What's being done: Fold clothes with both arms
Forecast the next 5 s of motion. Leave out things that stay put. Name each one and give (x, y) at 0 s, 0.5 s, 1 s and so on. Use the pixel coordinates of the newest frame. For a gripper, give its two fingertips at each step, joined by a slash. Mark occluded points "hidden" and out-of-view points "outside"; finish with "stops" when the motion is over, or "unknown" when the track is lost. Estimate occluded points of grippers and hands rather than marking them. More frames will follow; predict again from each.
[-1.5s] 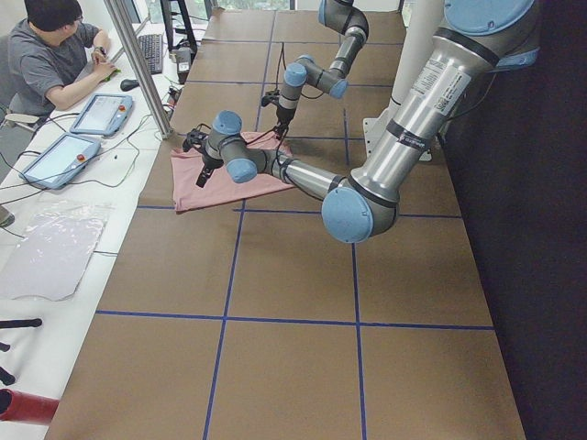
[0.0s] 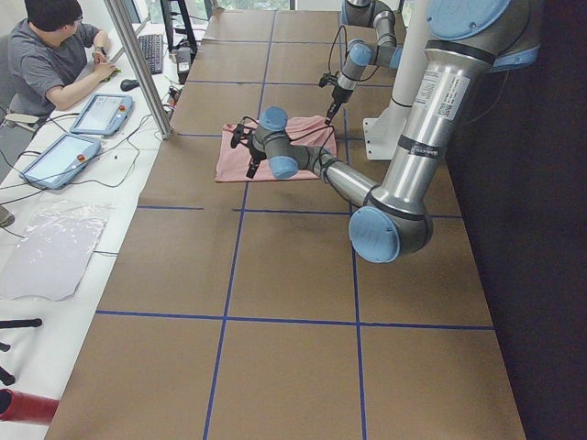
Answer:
pink garment: (277, 150) (277, 150) (277, 150) (277, 150) (277, 150) (277, 150) (278, 149) (286, 147) (297, 145) (308, 143) (304, 145)
robot's left gripper: (251, 176)/(258, 157) (307, 175)/(307, 155) (335, 174)/(331, 162) (339, 176)/(336, 165) (341, 178)/(338, 167) (341, 174)/(340, 171) (340, 171)/(340, 170) (351, 141)/(351, 140) (362, 110)/(362, 109) (345, 118)/(345, 118) (324, 128)/(324, 128)
robot's right gripper: (327, 125)/(327, 125) (327, 125)/(328, 125) (327, 125)/(327, 125) (327, 125)/(327, 125) (327, 125)/(327, 125) (327, 125)/(327, 124) (327, 124)/(327, 124) (336, 103)/(336, 103) (346, 89)/(346, 89) (333, 94)/(333, 94) (313, 102)/(313, 102)

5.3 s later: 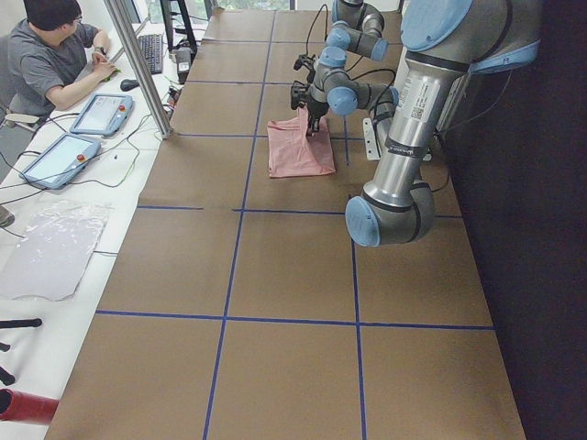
robot's left gripper: (309, 136)/(309, 135) (261, 161)/(263, 155) (240, 173)/(246, 157) (242, 167)/(250, 151) (244, 177)/(257, 161) (215, 224)/(237, 208) (210, 292)/(235, 268) (242, 348)/(258, 314) (253, 354)/(265, 318) (251, 347)/(264, 312) (254, 348)/(267, 313)
robot's right gripper: (301, 108)/(302, 107) (265, 122)/(266, 120) (247, 121)/(252, 109) (244, 113)/(249, 101) (250, 78)/(251, 67) (260, 31)/(257, 22) (277, 8)/outside (298, 10)/(297, 2) (306, 10)/(306, 2) stops

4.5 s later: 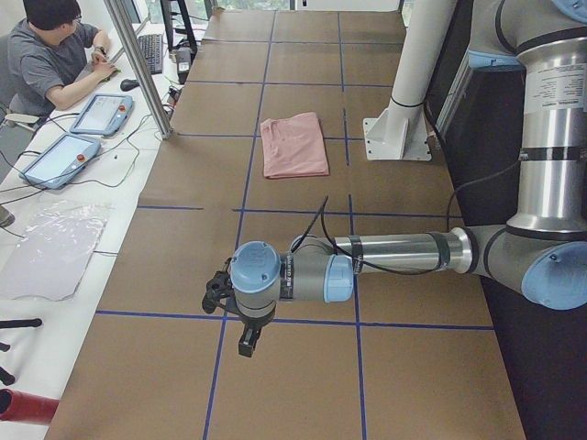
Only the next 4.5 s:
robot's left gripper: (251, 347)/(264, 312) (255, 348)/(267, 313) (263, 353)/(275, 317) (265, 352)/(275, 317) (261, 348)/(270, 312) stops

